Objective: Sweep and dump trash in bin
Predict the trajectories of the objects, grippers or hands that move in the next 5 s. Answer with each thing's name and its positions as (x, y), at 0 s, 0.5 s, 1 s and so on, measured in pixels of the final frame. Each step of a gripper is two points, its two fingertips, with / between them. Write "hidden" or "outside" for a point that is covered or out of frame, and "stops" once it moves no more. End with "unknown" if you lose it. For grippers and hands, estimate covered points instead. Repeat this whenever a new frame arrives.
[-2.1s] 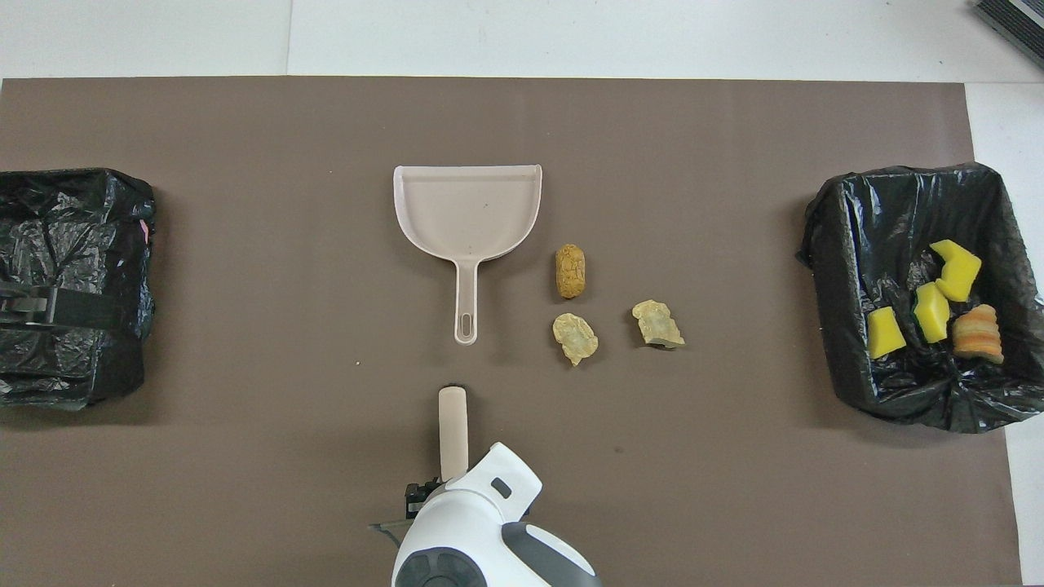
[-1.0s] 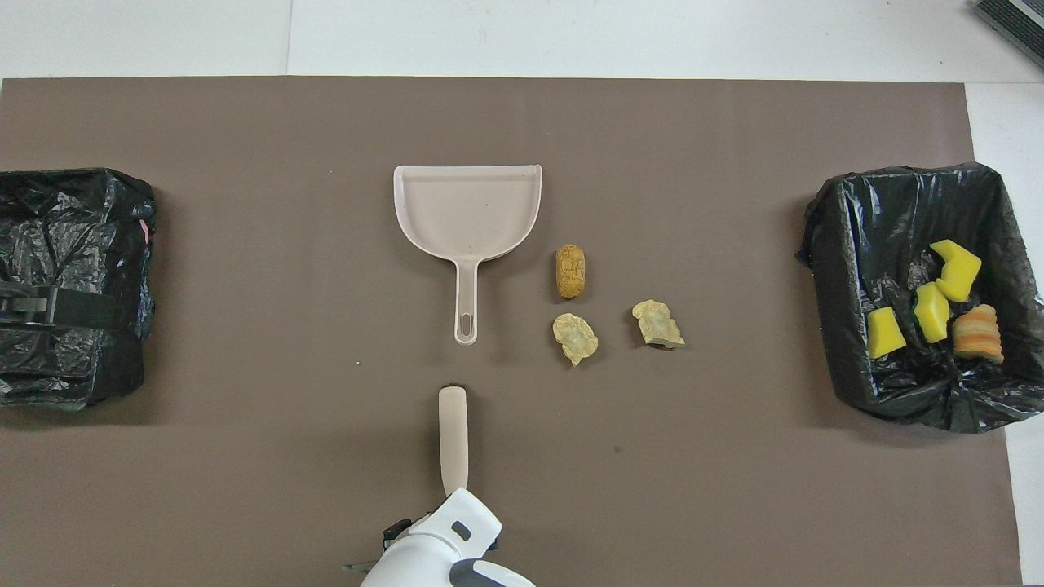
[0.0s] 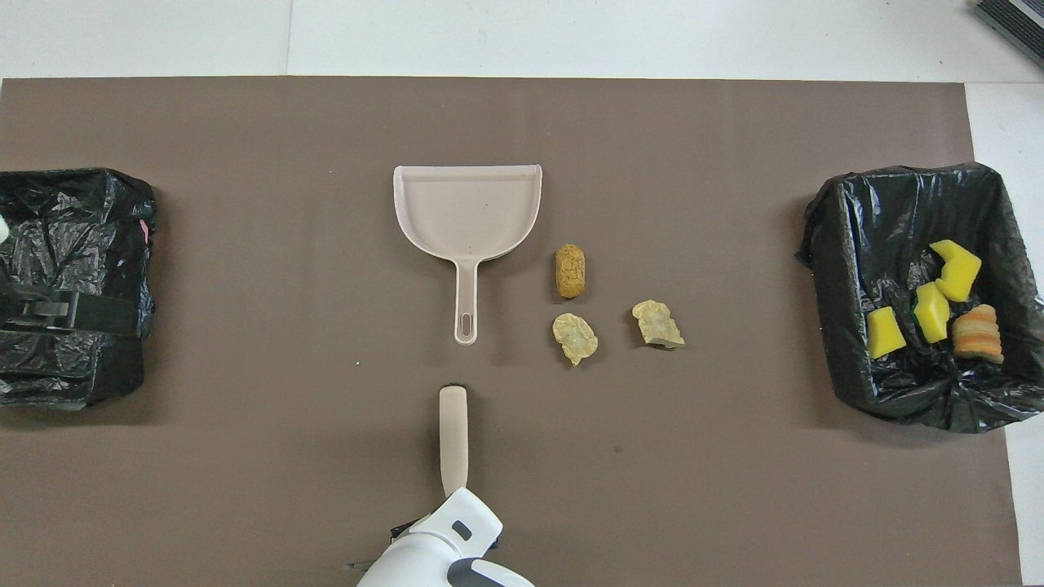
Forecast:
pale pink dustpan: (467, 223) (467, 223) (467, 223) (467, 223) (467, 223) (467, 223) (467, 223) (447, 214) (373, 263) (347, 288) (389, 300)
beige hand brush: (455, 481) (490, 465) (578, 429) (689, 369) (714, 364) (739, 359) (739, 359) (736, 362) (700, 382) (680, 391) (646, 379)
pale yellow pastry piece: (657, 324) (657, 324) (657, 324) (657, 324) (657, 324) (657, 324) (657, 324) (657, 324) (646, 324) (638, 323) (608, 310)
robot's left gripper: (127, 319)/(26, 313) (221, 247)/(130, 241) (371, 228)/(297, 217) (481, 265)/(417, 255) (495, 316)/(436, 309) (488, 312)/(446, 307) (460, 303)/(439, 297) (324, 294)/(306, 277) (194, 298)/(190, 274) (281, 320)/(278, 297) (320, 340)/(316, 319)
robot's right gripper: (463, 517)/(446, 518) (497, 506)/(480, 505) (608, 463)/(589, 461) (698, 413)/(679, 413) (750, 389)/(732, 389) (750, 396)/(732, 396) (748, 395)/(730, 396) (739, 407)/(722, 408) (709, 426)/(692, 428) (664, 415)/(647, 416) (634, 401)/(618, 401)

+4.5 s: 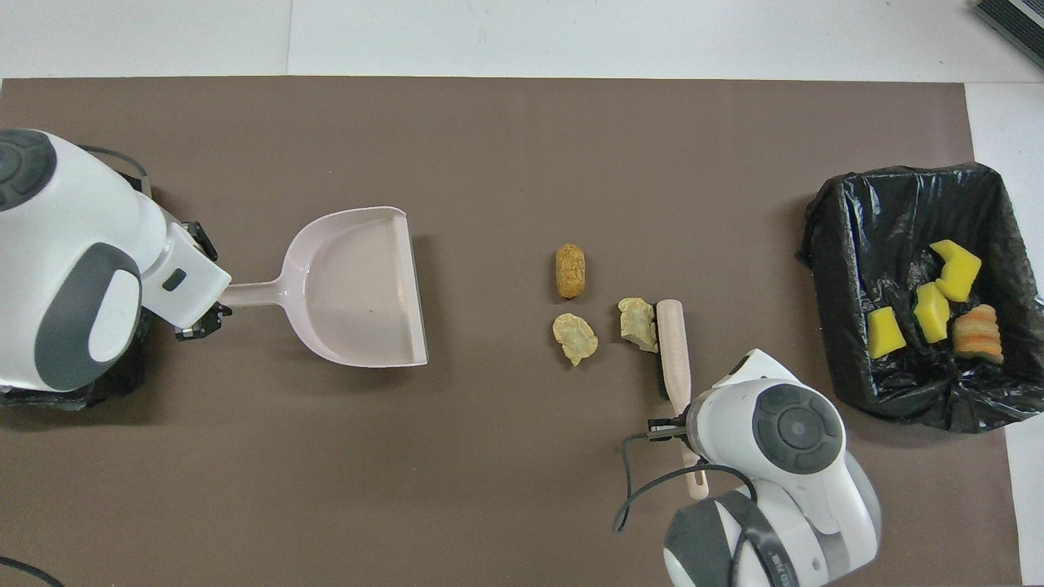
pale pink dustpan: (347, 289) (390, 300) (427, 310) (427, 310) (423, 307) (421, 289) (433, 283) (435, 281) (417, 269) (386, 256) (268, 234)
beige hand brush: (680, 391) (645, 378) (607, 367) (545, 366) (493, 357) (549, 311) (604, 276) (538, 306) (525, 313) (519, 336) (497, 408)
golden brown nugget: (569, 271) (561, 265) (553, 260) (542, 258) (542, 258) (542, 258) (534, 259) (473, 271) (434, 257) (397, 242) (277, 218)
pale yellow pastry piece: (574, 338) (574, 338) (566, 338) (507, 342) (449, 338) (454, 316) (464, 310) (459, 311) (436, 296) (406, 282) (295, 257)
pale yellow pastry piece: (638, 323) (607, 310) (572, 299) (507, 300) (446, 295) (455, 275) (460, 268) (434, 271) (398, 272) (361, 263) (243, 248)
robot's left gripper: (284, 320)/(281, 298) (320, 340)/(316, 319) (320, 341)/(316, 320) (320, 341)/(316, 320) (320, 342)/(315, 321) (322, 335)/(314, 316) (342, 329)/(334, 309) (341, 328)/(334, 308) (325, 320)/(316, 301) (260, 301)/(248, 282) (114, 314)/(98, 297)
robot's right gripper: (662, 414)/(646, 415) (634, 401)/(618, 401) (611, 400)/(595, 401) (542, 401)/(526, 403) (499, 397)/(482, 399) (593, 324)/(575, 326) (610, 315)/(594, 318) (534, 344)/(518, 348) (525, 348)/(509, 353) (535, 404)/(517, 408) (488, 482)/(470, 484)

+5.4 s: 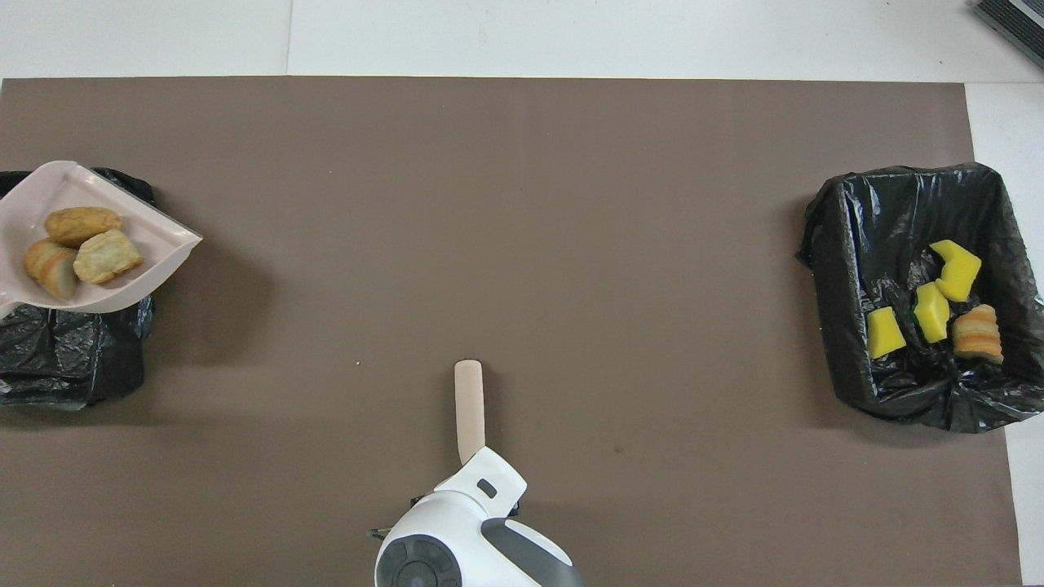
pale pink dustpan: (78, 243) (3, 326) (3, 347) (5, 341) hidden (28, 184) (153, 163) (342, 187) (488, 199) (496, 216) (498, 230)
golden brown nugget: (82, 223) hidden (2, 302) (75, 242) (83, 235) (83, 235) (83, 235) hidden (83, 235) stops
pale yellow pastry piece: (108, 256) (2, 328) hidden (38, 292) (62, 261) (62, 261) (62, 261) hidden (62, 261) stops
pale yellow pastry piece: (51, 267) hidden hidden (37, 289) (83, 315) stops
robot's left gripper: outside outside outside outside outside outside (53, 266)/(24, 251) (336, 273)/(312, 265) (474, 283)/(453, 279) (493, 301)/(472, 300) (507, 313)/(462, 317)
robot's right gripper: (481, 491)/(465, 492) (483, 488)/(465, 489) (487, 483)/(451, 485) (542, 430)/(474, 438) (646, 367)/(572, 387) (736, 317)/(660, 338) (851, 285)/(772, 300) (935, 273)/(853, 276) (977, 273)/(892, 271) stops

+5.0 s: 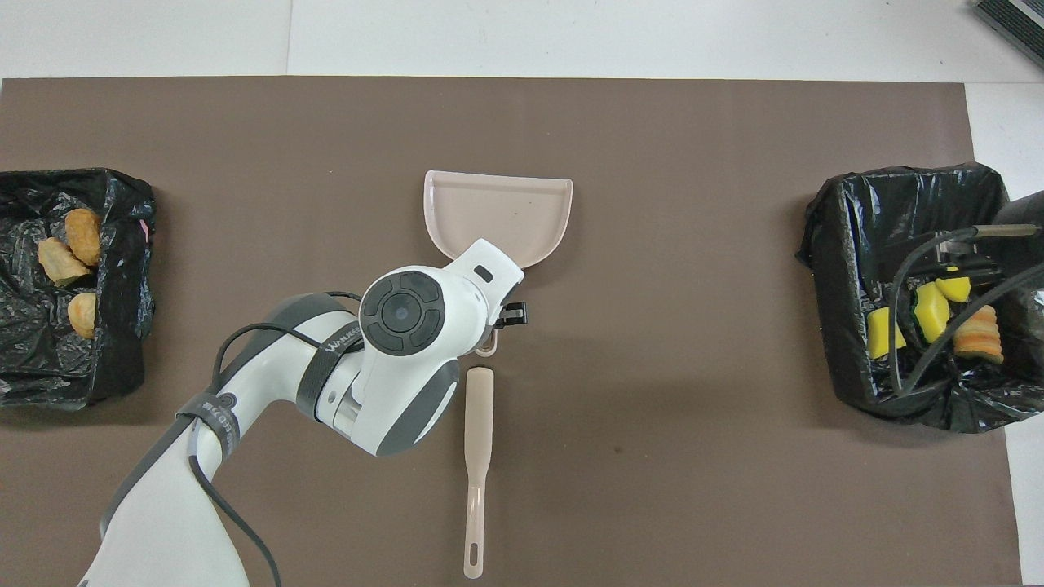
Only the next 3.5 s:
robot's left gripper: (507, 313)/(461, 316) (448, 266)/(386, 275) (298, 286)/(223, 285) (194, 319)/(101, 318) (158, 309)/(61, 308) (133, 302)/(36, 304) (112, 276)/(10, 280) (123, 268)/(24, 277)

